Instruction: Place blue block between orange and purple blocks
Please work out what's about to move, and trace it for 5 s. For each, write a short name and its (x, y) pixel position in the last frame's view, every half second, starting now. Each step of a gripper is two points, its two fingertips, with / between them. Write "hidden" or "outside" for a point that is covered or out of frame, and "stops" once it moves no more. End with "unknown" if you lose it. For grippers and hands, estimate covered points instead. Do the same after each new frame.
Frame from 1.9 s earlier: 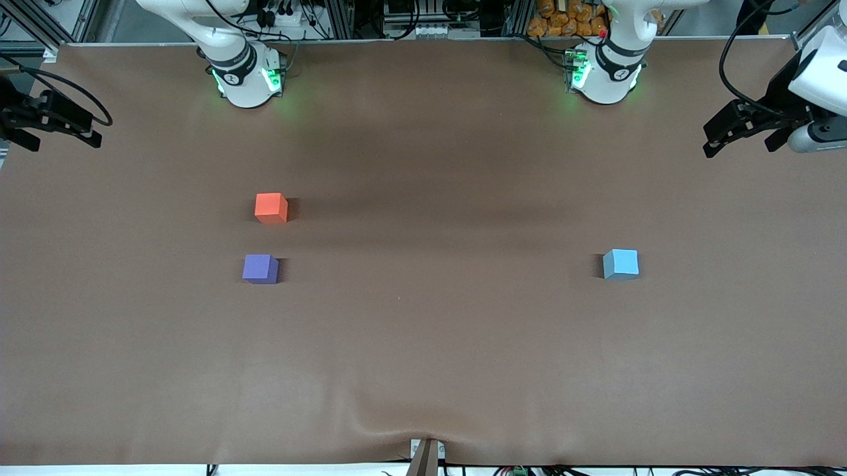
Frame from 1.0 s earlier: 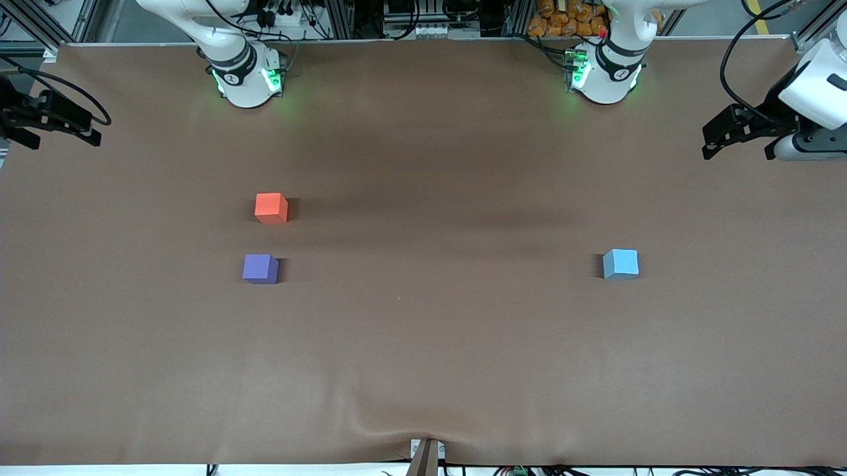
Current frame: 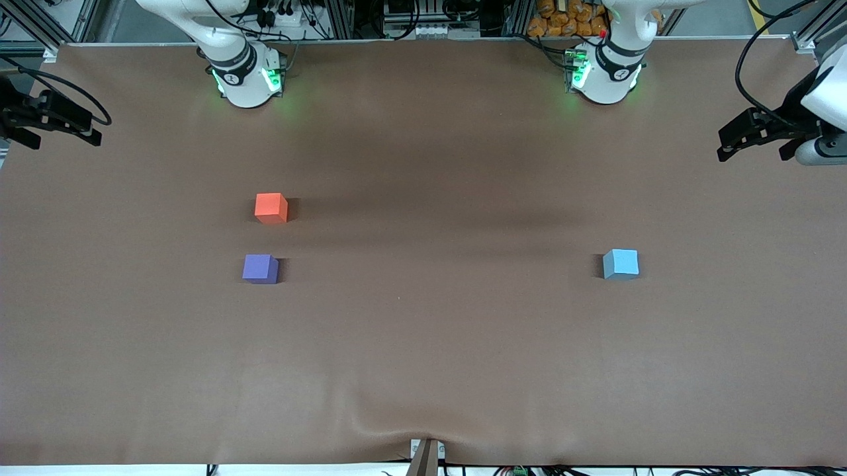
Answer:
light blue block: (621, 264) (621, 264) (621, 264) (621, 264) (621, 264) (621, 264) (621, 264) (621, 264) (616, 264) (580, 262) (521, 251)
robot's left gripper: (722, 158)/(779, 156) (722, 158)/(779, 156) (722, 158)/(779, 156) (719, 159)/(774, 157) (708, 172)/(762, 170) (655, 227)/(697, 226) (625, 256)/(662, 256) (613, 260)/(647, 259) (608, 263)/(636, 263) (589, 263)/(609, 266) (518, 246)/(539, 252)

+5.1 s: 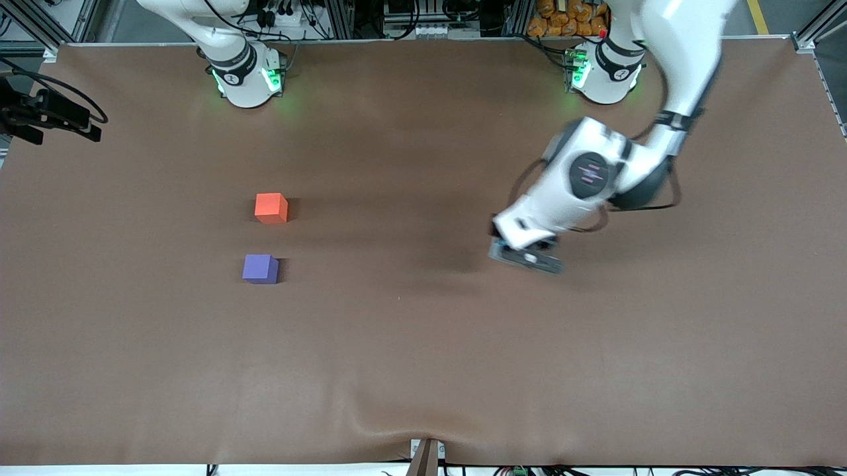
light blue block: (504, 246) hidden (390, 221) stops
robot's left gripper: (501, 241)/(522, 247) (406, 213)/(427, 216) (379, 214)/(398, 215) (376, 216)/(397, 216) (363, 219)/(399, 219) (471, 233)/(518, 222) (628, 241)/(680, 228) (682, 205)/(734, 194) (702, 179)/(755, 168) stops
robot's right gripper: (44, 139)/(98, 136) (45, 140)/(98, 137) (48, 143)/(101, 140) (49, 143)/(102, 140) (63, 155)/(114, 152) (132, 184)/(178, 177) (257, 185)/(302, 179) (349, 198)/(387, 192) (364, 215)/(399, 213) (367, 222)/(401, 223) (368, 220)/(402, 221)

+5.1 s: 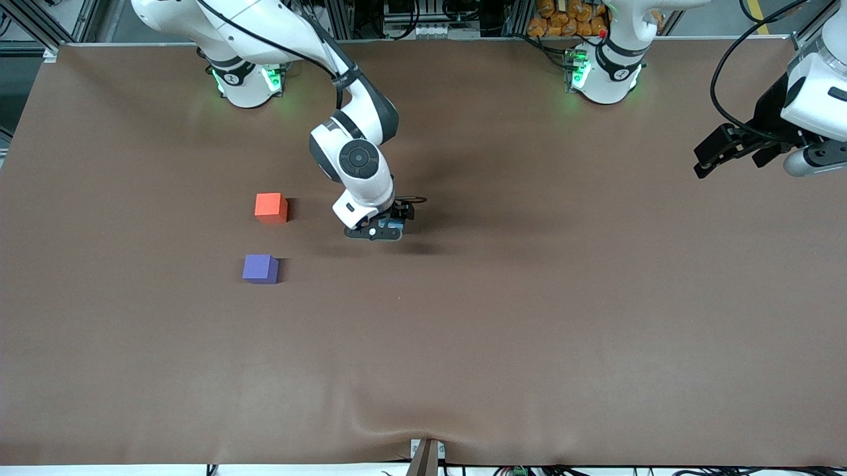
light blue block: (388, 219) (388, 219) (388, 219) (351, 222) (299, 225) (267, 229) (261, 230) (262, 234) stops
robot's left gripper: (700, 174)/(753, 163) (697, 174)/(750, 163) (696, 175)/(749, 164) (695, 177)/(747, 167) (691, 180)/(743, 170) (685, 181)/(737, 172) (676, 184)/(729, 176) (673, 185)/(726, 177) stops
robot's right gripper: (368, 219)/(402, 221) (368, 217)/(403, 219) (375, 216)/(404, 217) (337, 209)/(359, 211) (270, 209)/(291, 210) (255, 226)/(274, 225) (248, 226)/(267, 226) (249, 230)/(268, 230) (251, 232)/(269, 233) (245, 237)/(262, 237) (247, 238)/(265, 238)

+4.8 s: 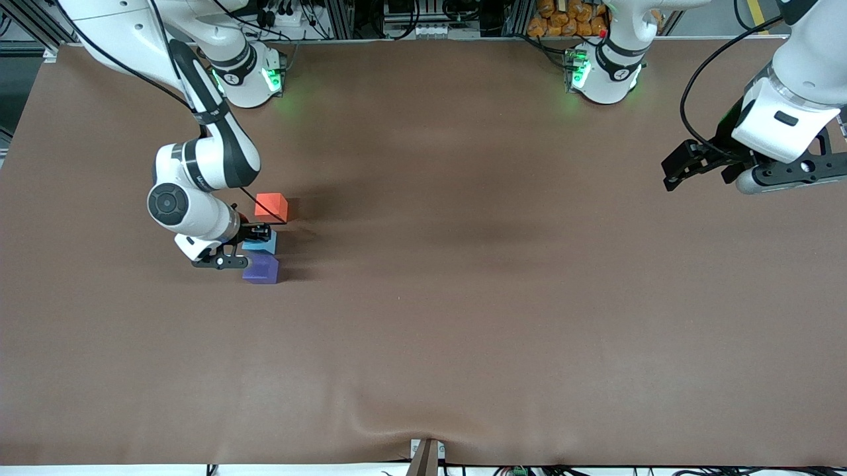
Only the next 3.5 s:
robot's left gripper: (669, 187)/(722, 179) (669, 187)/(722, 179) (670, 187)/(723, 179) (670, 187)/(722, 179) (669, 187)/(722, 180) (672, 187)/(724, 179) (685, 167)/(741, 163) (702, 147)/(760, 148)
robot's right gripper: (246, 238)/(264, 238) (249, 238)/(267, 238) (250, 237)/(270, 237) (230, 233)/(266, 232) (155, 226)/(201, 227) (83, 184)/(135, 188) (77, 159)/(131, 162) (75, 159)/(130, 157)

